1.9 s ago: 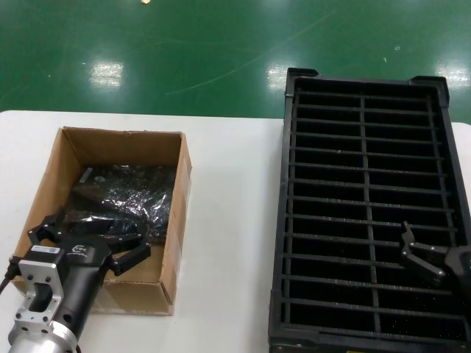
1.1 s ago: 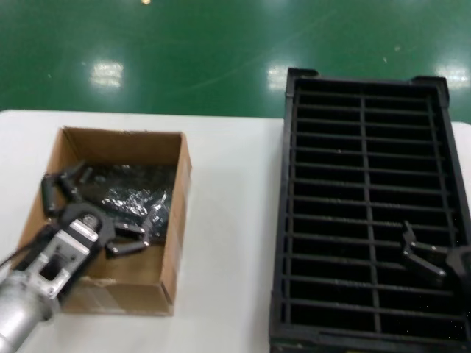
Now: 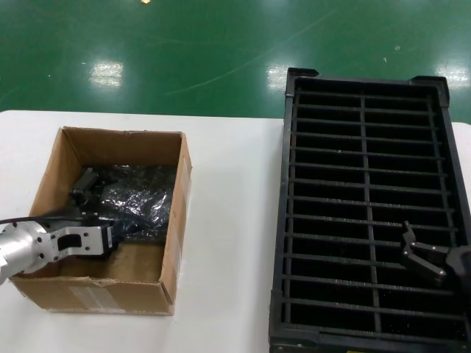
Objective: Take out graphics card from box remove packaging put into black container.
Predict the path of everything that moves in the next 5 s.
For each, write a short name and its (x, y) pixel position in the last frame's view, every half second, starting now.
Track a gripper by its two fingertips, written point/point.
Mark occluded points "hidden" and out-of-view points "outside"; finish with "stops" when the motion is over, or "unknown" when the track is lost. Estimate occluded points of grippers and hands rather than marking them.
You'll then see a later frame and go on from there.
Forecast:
graphics card: (121, 197) (121, 197) (121, 197) (120, 192) (110, 174) (101, 157) (132, 181) (160, 208) stops
translucent anti-static bag: (125, 197) (125, 197) (125, 197) (124, 191) (117, 173) (110, 155) (134, 179) (162, 206) stops
robot's left gripper: (112, 183)/(119, 236) (113, 194)/(117, 229) (111, 204)/(113, 217) (107, 194)/(108, 198) (97, 146)/(97, 150) (86, 128)/(87, 133) (125, 167)/(127, 171) (148, 191)/(149, 195) stops
robot's right gripper: (409, 224)/outside (409, 224)/outside (409, 224)/outside (409, 224)/outside (409, 224)/outside (409, 224)/outside (409, 224)/outside (403, 218)/outside (301, 205)/(370, 178) (275, 225)/(327, 191) (261, 222)/(287, 201)

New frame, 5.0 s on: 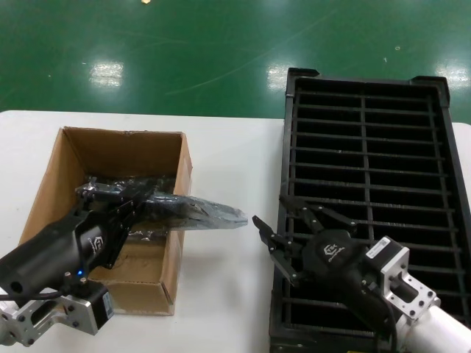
robot's right gripper: (261, 222)/(287, 201) (249, 226)/(257, 219) (238, 226)/(241, 223) (231, 218)/(234, 214) (219, 209)/(222, 205) (216, 210)/(218, 207) (212, 208)/(215, 205) (213, 221)/(215, 218) (200, 231)/(203, 228) (210, 213)/(212, 210) (207, 209)/(210, 206)

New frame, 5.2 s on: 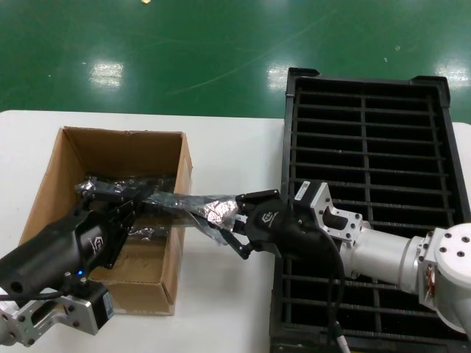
graphics card: (158, 209) (156, 209) (155, 209) (157, 209) (159, 211) (158, 213) (157, 210) (155, 209) (158, 211) (161, 213) (166, 217)
robot's right gripper: (204, 209)/(208, 203) (187, 225)/(202, 203) (180, 232)/(200, 204) (182, 217)/(194, 202) (195, 219)/(200, 211) (195, 228)/(200, 221) (189, 223)/(196, 212) (189, 219)/(199, 205) (193, 213)/(199, 206) (202, 207)/(207, 200) (187, 222)/(191, 213)

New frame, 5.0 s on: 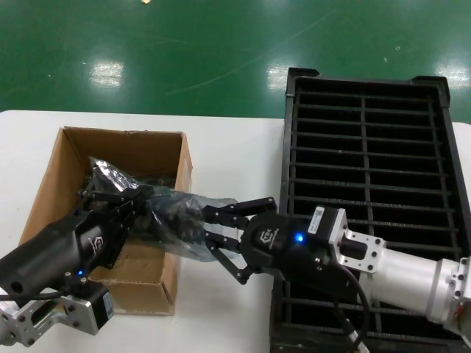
graphics card: (166, 217) (180, 207) (222, 190) (281, 188) (344, 198) (354, 208) (350, 210) stops
translucent anti-static bag: (164, 212) (168, 207) (176, 193) (182, 186) (185, 189) stops
robot's right gripper: (187, 222)/(191, 213) (208, 203)/(213, 194) (252, 179)/(258, 170) (318, 177)/(324, 166) (393, 182)/(397, 171) (381, 196)/(385, 187) (368, 193)/(373, 185) (368, 199)/(373, 191) (365, 188)/(370, 180) (366, 193)/(371, 185) (369, 199)/(374, 191)

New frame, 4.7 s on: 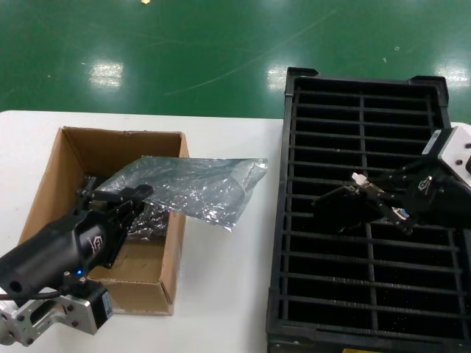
graphics card: (350, 207) (351, 212) (351, 215) (349, 216) (349, 214) (348, 208) (341, 208) (339, 208) (339, 202) (337, 198) (334, 206)
black slotted container: (369, 213) (368, 212) (367, 212) (367, 212) (367, 211) (366, 209) (364, 208) (364, 208) (362, 207) stops
robot's right gripper: (367, 195)/(372, 187) (369, 204)/(374, 195) (366, 204)/(370, 195) (365, 206)/(368, 197) (368, 204)/(371, 196) (365, 189)/(367, 180) (353, 199)/(355, 190) (356, 200)/(357, 191) (351, 188)/(351, 179) (339, 182)/(340, 167) (334, 159)/(347, 131)

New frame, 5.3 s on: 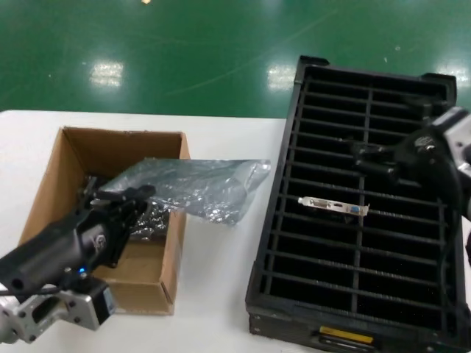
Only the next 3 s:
translucent anti-static bag: (189, 188) (227, 182) (226, 229) (219, 267) stops
robot's left gripper: (152, 190)/(153, 194) (192, 172)/(196, 176) (208, 243)/(212, 243) (183, 141)/(199, 141) (116, 67)/(163, 75) (107, 79)/(177, 94) (97, 102)/(177, 118)
robot's right gripper: (355, 134)/(395, 103) (350, 145)/(410, 99) (348, 148)/(414, 98) (348, 148)/(414, 98) (344, 151)/(410, 102) (339, 159)/(408, 115) (347, 168)/(420, 132)

